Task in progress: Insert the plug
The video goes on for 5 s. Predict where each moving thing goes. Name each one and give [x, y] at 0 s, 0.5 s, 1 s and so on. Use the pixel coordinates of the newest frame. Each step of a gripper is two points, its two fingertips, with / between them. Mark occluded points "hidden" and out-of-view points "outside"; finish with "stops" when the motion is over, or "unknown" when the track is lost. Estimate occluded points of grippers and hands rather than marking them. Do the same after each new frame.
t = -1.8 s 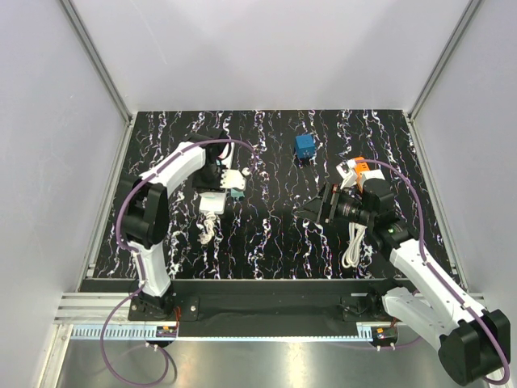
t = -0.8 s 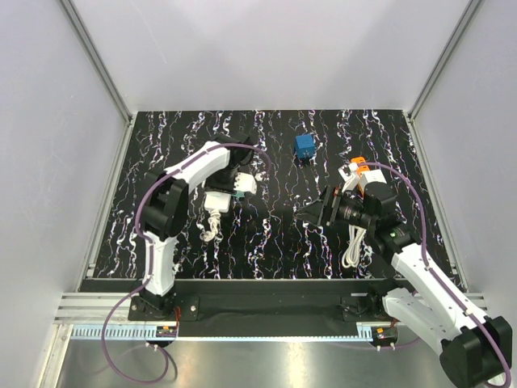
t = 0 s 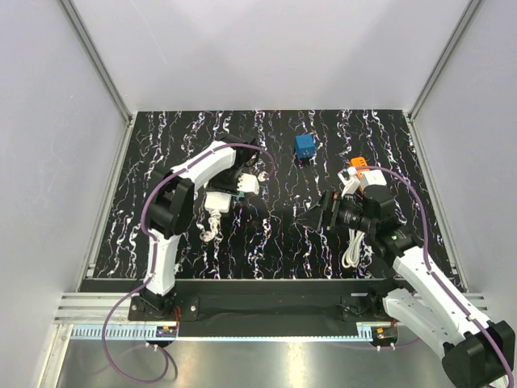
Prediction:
small teal plug: [238, 191] hidden [239, 190] [239, 190] [239, 190] [239, 190] [239, 190] [238, 190] [246, 191] [248, 178] [250, 175]
robot's left gripper: [210, 184]/[209, 192] [220, 186]/[219, 202] [226, 160]/[228, 187] [193, 120]/[222, 134] [193, 174]/[217, 172] [196, 177]/[218, 175] [198, 179]/[220, 178] [198, 179]/[220, 178] [196, 181]/[218, 180] [206, 185]/[220, 180] [233, 183]/[245, 177]
robot's right gripper: [296, 219]/[310, 219] [299, 220]/[313, 220] [301, 212]/[317, 213] [288, 183]/[310, 185] [261, 184]/[275, 168] [246, 189]/[253, 171] [240, 194]/[244, 178] [240, 195]/[243, 182] [245, 194]/[248, 186] [251, 177]/[258, 171] [251, 175]/[259, 171]

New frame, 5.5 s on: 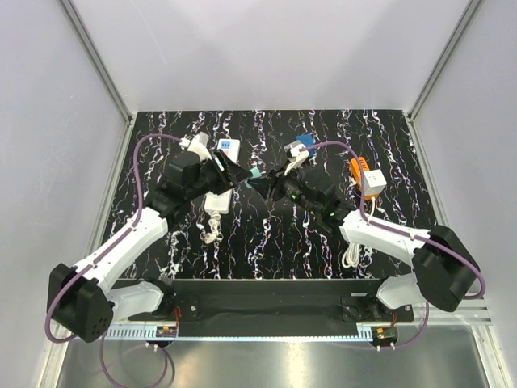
small teal plug: [253, 177] [255, 178] [255, 188] [254, 204] [255, 215] [255, 217] [255, 215] [255, 214] [253, 192] [231, 165] [214, 151]
robot's left gripper: [241, 178]/[251, 173] [250, 177]/[254, 174] [249, 182]/[254, 182] [254, 200]/[255, 204] [254, 208]/[254, 213] [256, 209]/[255, 215] [257, 205]/[257, 214] [257, 208]/[257, 214] [255, 193]/[257, 196] [227, 139]/[234, 141] [211, 149]/[218, 151]
robot's right gripper: [251, 180]/[259, 176] [252, 180]/[261, 177] [256, 195]/[269, 182] [260, 220]/[265, 206] [261, 221]/[266, 208] [258, 217]/[260, 212] [258, 214]/[260, 210] [258, 213]/[260, 208] [264, 213]/[273, 197] [292, 209]/[308, 194] [295, 221]/[312, 206]

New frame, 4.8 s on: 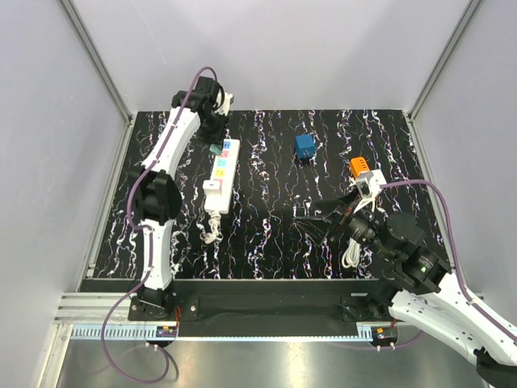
white power strip: [222, 176] [222, 176] [222, 176] [222, 176] [222, 176] [222, 176] [222, 178] [224, 186] [229, 211] stops
small teal plug: [216, 148] [216, 153] [219, 155] [216, 149] [202, 147] [188, 153] [192, 162] [197, 172] [213, 181] [225, 180] [226, 180]
robot's left gripper: [214, 145]/[221, 147] [216, 153]/[222, 155] [217, 154]/[223, 156] [219, 151]/[225, 152] [184, 134]/[191, 133] [189, 154]/[195, 152] [188, 163]/[194, 161] [197, 170]/[204, 170] [211, 182]/[218, 182] [224, 177]/[231, 178] [223, 180]/[230, 181]
robot's right gripper: [295, 217]/[312, 202] [295, 223]/[313, 208] [292, 223]/[311, 208] [286, 209]/[307, 204] [240, 195]/[252, 197] [218, 215]/[232, 216] [213, 225]/[222, 225] [237, 240]/[237, 240] [231, 268]/[237, 266] [254, 248]/[267, 245] [300, 231]/[318, 229]

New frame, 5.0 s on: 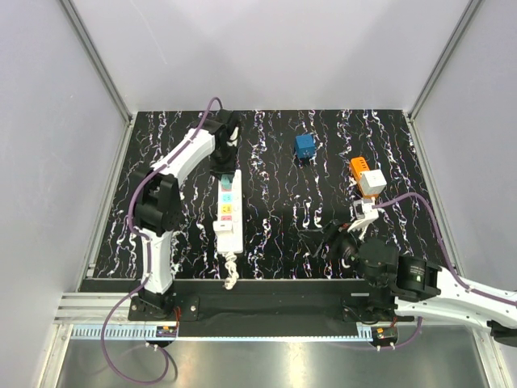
robot's left gripper: [223, 180]/[230, 180] [221, 181]/[228, 181] [223, 181]/[230, 181] [224, 182]/[231, 181] [225, 182]/[232, 182] [225, 184]/[232, 184] [223, 187]/[236, 186] [212, 156]/[238, 154] [197, 166]/[223, 166] [212, 190]/[234, 191] [210, 187]/[232, 188]
robot's right gripper: [299, 232]/[316, 229] [307, 231]/[326, 229] [307, 231]/[326, 230] [308, 232]/[326, 230] [309, 231]/[328, 229] [309, 231]/[328, 230] [306, 233]/[326, 231] [294, 217]/[320, 216] [292, 152]/[317, 152] [295, 152]/[318, 148] [296, 154]/[316, 149]

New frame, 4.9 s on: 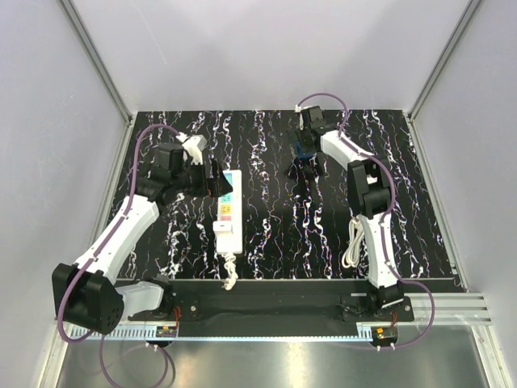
blue cube adapter: [305, 148] [303, 159] [284, 177] [275, 193] [271, 199] [272, 201] [273, 203] [250, 200] [222, 196] [225, 200] [225, 200]
robot's left gripper: [210, 187]/[232, 188] [212, 188]/[232, 188] [236, 180]/[252, 182] [252, 183]/[264, 184] [266, 195]/[278, 194] [271, 204]/[281, 202] [273, 205]/[282, 201] [236, 192]/[252, 192] [214, 192]/[233, 192] [216, 198]/[234, 196] [216, 198]/[234, 195]
robot's right gripper: [296, 154]/[317, 149] [299, 165]/[314, 161] [276, 188]/[287, 175] [269, 209]/[279, 194] [268, 214]/[277, 199] [269, 217]/[278, 201] [271, 218]/[281, 202] [282, 213]/[300, 194] [301, 206]/[324, 200] [308, 207]/[332, 201] [308, 207]/[332, 201]

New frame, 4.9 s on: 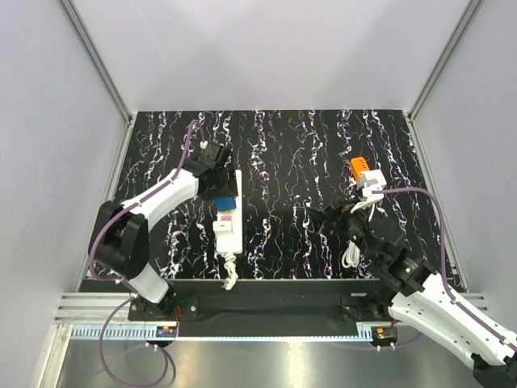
white power strip: [229, 211] [229, 211] [229, 211] [229, 211] [229, 211] [229, 211] [229, 212] [229, 212] [232, 213] [235, 214] [242, 213]
blue cube adapter: [225, 200] [224, 202] [222, 204] [222, 204] [223, 204] [223, 204] [224, 203] [225, 202] [229, 205] [233, 208] [240, 207]
robot's left gripper: [216, 197]/[234, 195] [215, 199]/[233, 198] [211, 203]/[229, 202] [215, 201]/[232, 201] [215, 201]/[232, 201] [215, 201]/[233, 200] [217, 200]/[234, 199] [218, 199]/[235, 198] [220, 202]/[237, 200] [222, 207]/[239, 204] [232, 207]/[249, 205]

